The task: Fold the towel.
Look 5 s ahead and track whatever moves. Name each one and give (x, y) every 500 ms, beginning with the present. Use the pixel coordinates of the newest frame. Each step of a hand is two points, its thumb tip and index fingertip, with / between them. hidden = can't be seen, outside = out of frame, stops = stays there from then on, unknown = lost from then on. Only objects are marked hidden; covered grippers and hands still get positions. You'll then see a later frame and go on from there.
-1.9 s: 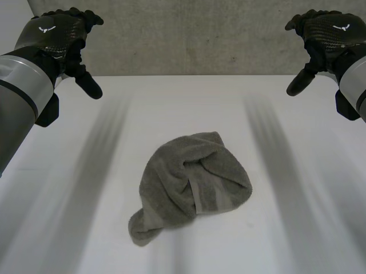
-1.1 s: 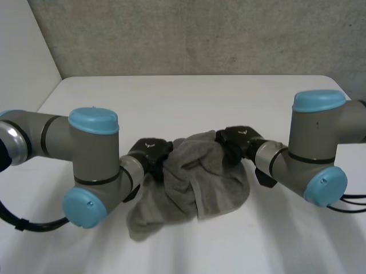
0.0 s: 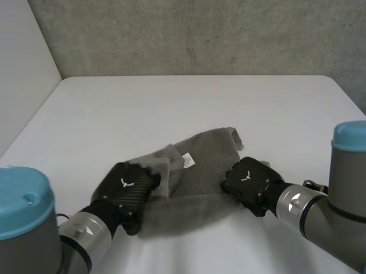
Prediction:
gray towel: (192, 183) (195, 187) (196, 188) (195, 188) (180, 173) (169, 168) (179, 114) (202, 112) (206, 48) (182, 139) (178, 146)
left robot hand: (132, 231)/(157, 180) (146, 204)/(173, 167) (161, 187)/(176, 167) (146, 173)/(160, 152) (105, 147)/(119, 120) (74, 139)/(87, 110) (29, 77)/(40, 58) (56, 94)/(64, 73) outside (92, 148)/(101, 126) (104, 176)/(124, 140)
right robot hand: (250, 210)/(223, 186) (268, 212)/(240, 175) (278, 212)/(251, 171) (279, 214)/(253, 175) (281, 220)/(250, 177) (264, 208)/(242, 181) (295, 107)/(281, 87) (296, 98)/(279, 79) outside (259, 164)/(239, 138) (263, 180)/(241, 152)

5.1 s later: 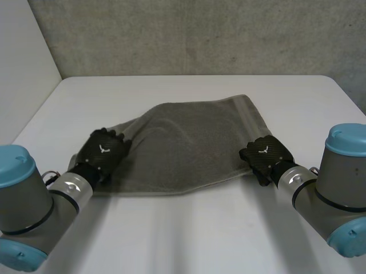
gray towel: (177, 148) (176, 147) (176, 147) (184, 132) (186, 137) (188, 103) (180, 42) (184, 26) (187, 78) (189, 130) (186, 150)
left robot hand: (106, 182)/(129, 143) (104, 203)/(128, 167) (101, 196)/(120, 167) (83, 160)/(96, 132) (82, 164)/(95, 137) (30, 56)/(46, 20) outside (54, 26)/(59, 17) (70, 75)/(79, 59) (87, 124)/(99, 102) (99, 137)/(114, 108)
right robot hand: (264, 183)/(242, 154) (267, 182)/(246, 152) (267, 182)/(246, 152) (274, 158)/(262, 134) (278, 171)/(269, 148) (361, 17)/(355, 1) outside (323, 25)/(317, 16) (312, 71)/(301, 56) (302, 116)/(286, 95) (291, 133)/(275, 103)

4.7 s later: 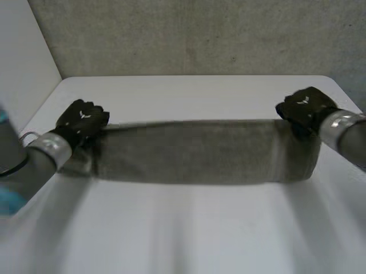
gray towel: (190, 151) (183, 148) (175, 147) (174, 148) (174, 148) (182, 149) (193, 150) (193, 150) (193, 150) (192, 151) (187, 152)
left robot hand: (93, 144)/(106, 119) (102, 132)/(119, 100) (90, 122)/(112, 86) (89, 130)/(110, 93) (90, 144)/(109, 105) (88, 157)/(106, 113) (94, 162)/(114, 120) (99, 167)/(119, 131) (96, 171)/(118, 140) (94, 168)/(117, 135) (95, 153)/(117, 115)
right robot hand: (297, 134)/(280, 111) (288, 132)/(271, 97) (284, 144)/(266, 99) (286, 150)/(268, 106) (287, 154)/(276, 120) (295, 163)/(291, 139) (310, 171)/(306, 144) (312, 166)/(310, 145) (313, 161)/(309, 141) (292, 157)/(286, 132) (242, 150)/(232, 124)

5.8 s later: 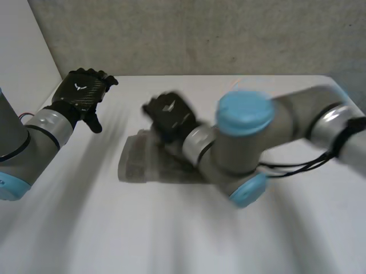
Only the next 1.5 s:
left robot hand: (98, 130)/(117, 83) (116, 128)/(134, 80) (134, 144)/(147, 100) (149, 157)/(157, 116)
right robot hand: (162, 139)/(146, 110) (176, 142)/(148, 93) (210, 164)/(189, 127) (238, 183)/(221, 155)

